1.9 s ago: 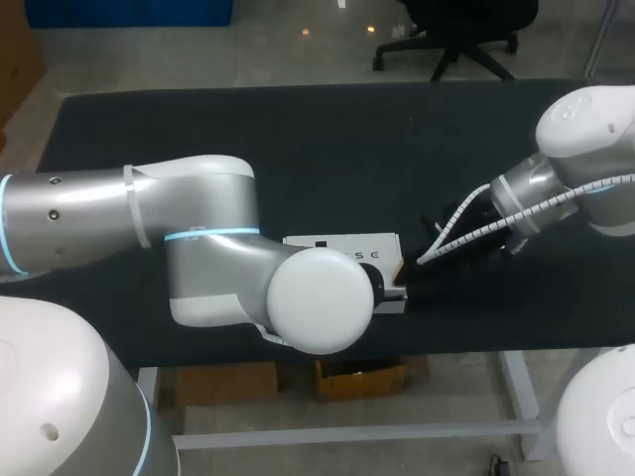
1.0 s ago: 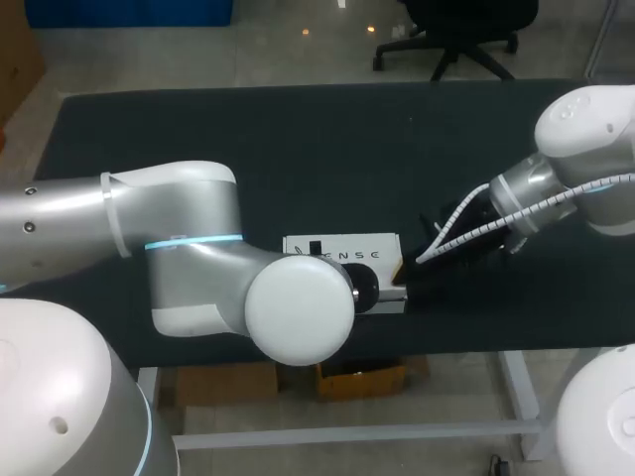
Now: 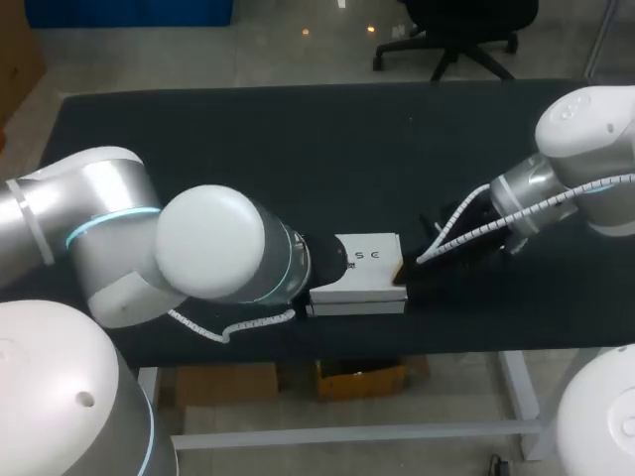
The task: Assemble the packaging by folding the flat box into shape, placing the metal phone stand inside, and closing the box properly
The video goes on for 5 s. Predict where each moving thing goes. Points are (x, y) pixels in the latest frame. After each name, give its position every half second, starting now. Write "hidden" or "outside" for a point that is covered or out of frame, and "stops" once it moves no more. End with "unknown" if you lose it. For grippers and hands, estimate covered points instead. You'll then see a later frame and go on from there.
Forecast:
robot's left gripper: (305, 273) (302, 274) (299, 277) (295, 280) (294, 286) (297, 283) (293, 289) (298, 279) (302, 280) (315, 298) (321, 307)
robot's right gripper: (402, 280) (402, 280) (402, 281) (402, 281) (403, 288) (401, 285) (403, 291) (403, 274) (435, 239) (476, 202) (489, 192)

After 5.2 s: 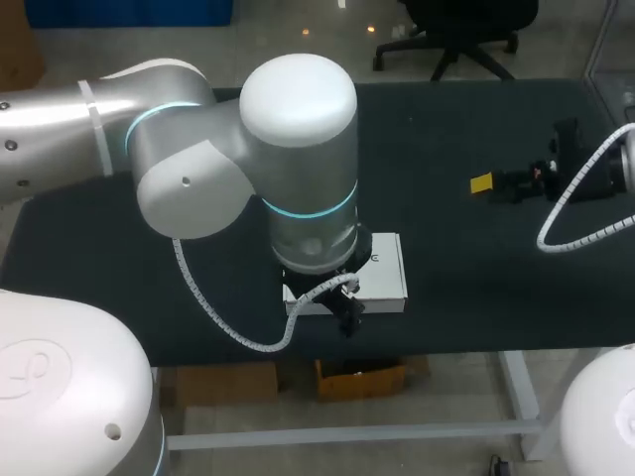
white cardboard box: (345, 274) (345, 274) (345, 274) (345, 274) (345, 274) (345, 274) (345, 274) (345, 272) (341, 262) (335, 242) (330, 222)
robot's left gripper: (323, 307) (338, 323) (352, 337) (354, 332) (353, 328) (354, 328) (353, 324) (352, 312) (347, 296) (341, 276) (335, 255)
robot's right gripper: (489, 192) (496, 180) (505, 176) (501, 165) (501, 165) (501, 165) (501, 165) (501, 165) (505, 152) (506, 143) (504, 140)

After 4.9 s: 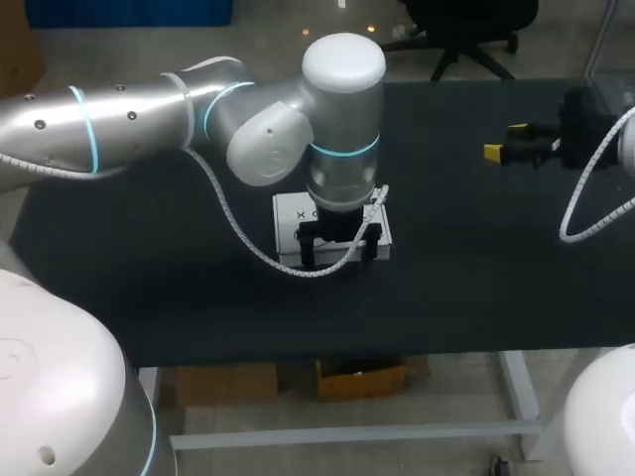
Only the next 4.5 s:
white cardboard box: (331, 227) (326, 203) (322, 180) (319, 158) (316, 140) (315, 131) stops
robot's left gripper: (337, 260) (331, 233) (327, 209) (323, 180) (321, 159) (319, 151) (321, 142) (306, 148) (292, 161) (275, 164)

